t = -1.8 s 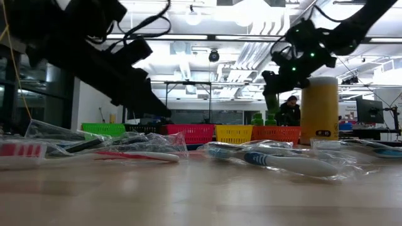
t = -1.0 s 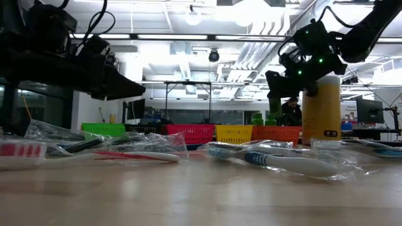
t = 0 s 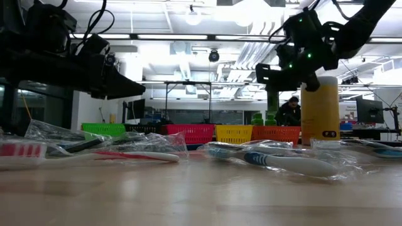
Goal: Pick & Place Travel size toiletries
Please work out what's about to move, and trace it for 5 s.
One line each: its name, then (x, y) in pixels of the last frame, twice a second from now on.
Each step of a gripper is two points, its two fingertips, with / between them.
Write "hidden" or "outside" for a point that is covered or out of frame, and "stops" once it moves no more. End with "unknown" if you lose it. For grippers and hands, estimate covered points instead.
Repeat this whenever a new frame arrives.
small green bottle: (273, 99) (278, 117) (284, 121) (290, 124) stops
robot's left gripper: (144, 93)/(146, 90) (144, 93)/(146, 90) (144, 94)/(145, 91) (143, 94)/(146, 91) (143, 95)/(145, 91) (143, 96)/(145, 91) (131, 107)/(137, 106) (82, 121)/(90, 118) (46, 120)/(59, 113) (43, 130)/(60, 123) (47, 148)/(65, 140)
robot's right gripper: (267, 91)/(272, 91) (273, 110)/(278, 110) (271, 112)/(284, 112) (268, 100)/(281, 100) (260, 94)/(264, 94) (251, 98)/(253, 98) (258, 113)/(263, 114) (257, 113)/(263, 114) (257, 112)/(262, 114) (254, 109)/(258, 111) (249, 98)/(253, 101)

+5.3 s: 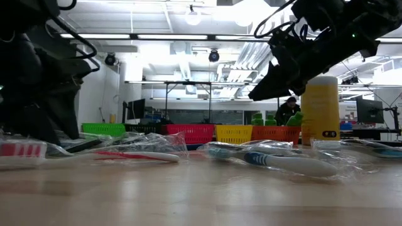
wrapped black toothbrush: (83, 145) (84, 145) (85, 145) (85, 146) (89, 148) (94, 149) stops
robot's left gripper: (58, 146)/(76, 138) (63, 151)/(81, 143) (69, 155)/(86, 145) (67, 166)/(84, 154) (70, 164)/(74, 161) (77, 156)/(77, 156) (83, 144)/(83, 144) (84, 139)/(84, 139) (85, 136)/(85, 136) (87, 119)/(87, 119) (76, 123)/(76, 123)
robot's right gripper: (249, 97)/(253, 100) (249, 97)/(252, 99) (248, 95)/(252, 97) (248, 95)/(252, 97) (248, 95)/(252, 98) (249, 97)/(252, 99) (249, 97)/(252, 99) (236, 75)/(238, 80) (194, 73)/(196, 78) (136, 92)/(136, 92) (119, 118)/(119, 118)

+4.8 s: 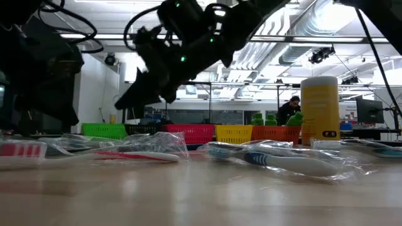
robot's left gripper: (76, 123)/(76, 123) (75, 124)/(75, 124) (77, 121)/(77, 121) (75, 114)/(75, 114) (58, 137)/(58, 137) (35, 142)/(35, 142) (39, 140)/(39, 140) (43, 146)/(42, 146) (45, 156)/(45, 156) (46, 157)/(46, 157) (51, 155)/(51, 155)
robot's right gripper: (119, 107)/(119, 107) (121, 118)/(121, 118) (144, 107)/(144, 107) (149, 104)/(149, 104) (155, 109)/(155, 109) (154, 107)/(154, 107) (154, 107)/(154, 107) (153, 107)/(153, 107) (152, 105)/(152, 105) (145, 102)/(151, 111) (133, 105)/(144, 125)

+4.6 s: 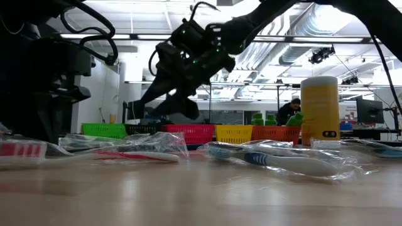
wrapped black toothbrush: (94, 149) (97, 148) (99, 148) (101, 148) stops
robot's left gripper: (46, 157)/(46, 157) (55, 155)/(55, 155) (78, 158)/(78, 158) (79, 159)/(79, 159) (79, 159)/(79, 159) (77, 160)/(77, 160) (77, 158)/(77, 158) (82, 144)/(82, 144) (76, 125)/(76, 125) (80, 123)/(82, 126) (79, 125)/(84, 121)
robot's right gripper: (143, 100)/(150, 114) (132, 107)/(144, 126) (136, 116)/(150, 133) (129, 131)/(143, 148) (123, 131)/(136, 149) (122, 136)/(131, 145) (125, 139)/(126, 139) (128, 139)/(128, 139) (130, 140)/(130, 140) stops

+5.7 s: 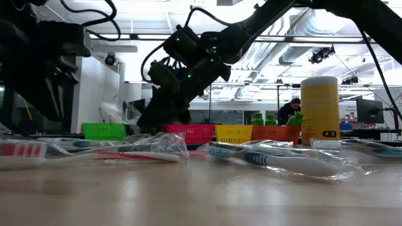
robot's left gripper: (59, 121)/(57, 120) (55, 149)/(55, 149) (52, 163)/(52, 163) (68, 144)/(68, 144) (74, 148)/(74, 148) (77, 149)/(77, 149) (77, 150)/(77, 150) (85, 149)/(85, 149) stops
robot's right gripper: (140, 124)/(142, 127) (147, 123)/(154, 131) (140, 113)/(147, 122) (141, 116)/(150, 127) (141, 116)/(150, 127) (139, 120)/(149, 132) (136, 128)/(148, 142) (130, 135)/(142, 149) (123, 133)/(135, 149) (125, 136)/(134, 146) (128, 139)/(130, 141)

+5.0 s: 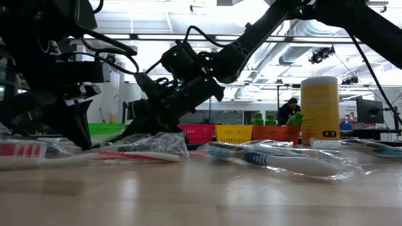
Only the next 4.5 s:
robot's left gripper: (84, 149)/(84, 149) (84, 150)/(84, 150) (79, 152)/(79, 152) (70, 156)/(70, 156) (69, 157)/(69, 157) (73, 156)/(73, 156) stops
robot's right gripper: (128, 139)/(130, 141) (129, 140)/(129, 140) (139, 130)/(142, 134) (142, 135)/(150, 144) (137, 131)/(146, 143) (136, 135)/(145, 147) (131, 136)/(141, 150) (131, 134)/(139, 149) (146, 143)/(154, 158) (159, 149)/(166, 163)

